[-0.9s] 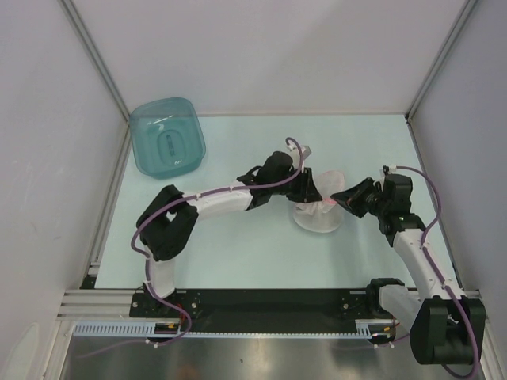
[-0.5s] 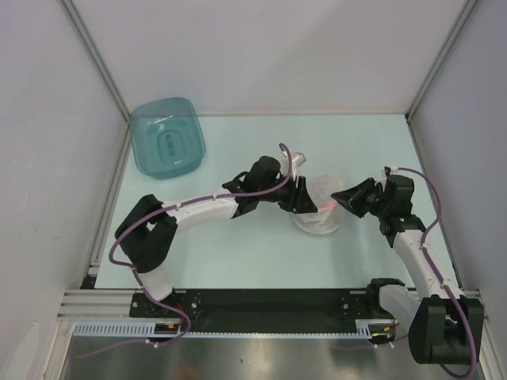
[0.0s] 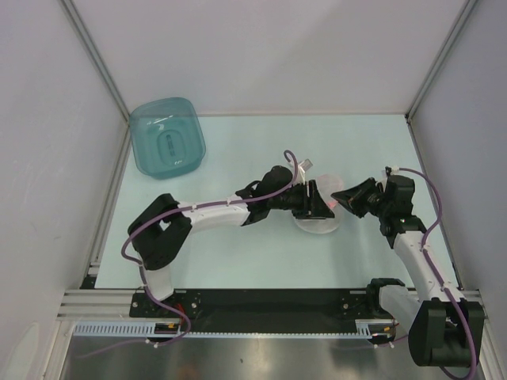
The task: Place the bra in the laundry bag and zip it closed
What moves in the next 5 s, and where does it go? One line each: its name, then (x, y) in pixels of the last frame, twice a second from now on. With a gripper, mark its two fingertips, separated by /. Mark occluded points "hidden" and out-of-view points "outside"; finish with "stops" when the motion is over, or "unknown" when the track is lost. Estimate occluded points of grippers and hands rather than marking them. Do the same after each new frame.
white mesh laundry bag with pink zipper: (320, 205) (320, 204) (320, 204) (319, 206) (321, 196) (321, 202) (323, 209) (324, 211) (322, 212) (313, 199) (307, 201)
robot's left gripper: (327, 217)/(334, 215) (330, 212)/(335, 211) (333, 206)/(335, 206) (328, 208)/(328, 208) (309, 205)/(309, 205) (313, 204)/(313, 204) (329, 219)/(329, 219) (331, 225)/(331, 225) (319, 226)/(319, 226) (298, 215)/(298, 215) (319, 219)/(319, 219)
robot's right gripper: (333, 195)/(333, 195) (334, 195)/(334, 195) (334, 194)/(334, 194) (334, 196)/(334, 196) (333, 181)/(333, 181) (335, 179)/(346, 189) (339, 205)/(347, 219) (340, 216)/(343, 226) (337, 217)/(337, 217) (331, 183)/(331, 183) (325, 175)/(336, 185)

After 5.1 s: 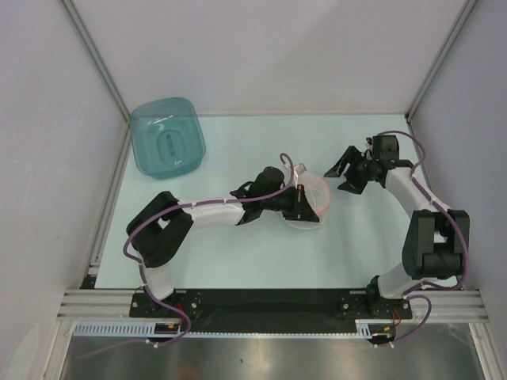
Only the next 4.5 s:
white mesh laundry bag with pink zipper: (307, 202) (307, 203) (307, 202) (307, 197) (307, 201) (307, 204) (306, 202) (304, 196) (300, 188) (299, 187)
robot's left gripper: (319, 220)/(319, 220) (320, 220)/(320, 220) (316, 223)/(316, 223) (294, 208)/(294, 208) (314, 215)/(314, 215) (319, 221)/(319, 221) (312, 216)/(312, 216) (285, 198)/(285, 198) (285, 170)/(288, 170) (259, 187)/(270, 187)
robot's right gripper: (326, 175)/(338, 186) (321, 208)/(329, 218) (319, 209)/(319, 209) (327, 184)/(327, 184) (330, 198)/(342, 208) (317, 207)/(321, 212) (319, 205)/(319, 205) (322, 184)/(322, 184) (324, 160)/(326, 163) (331, 174)/(347, 184)

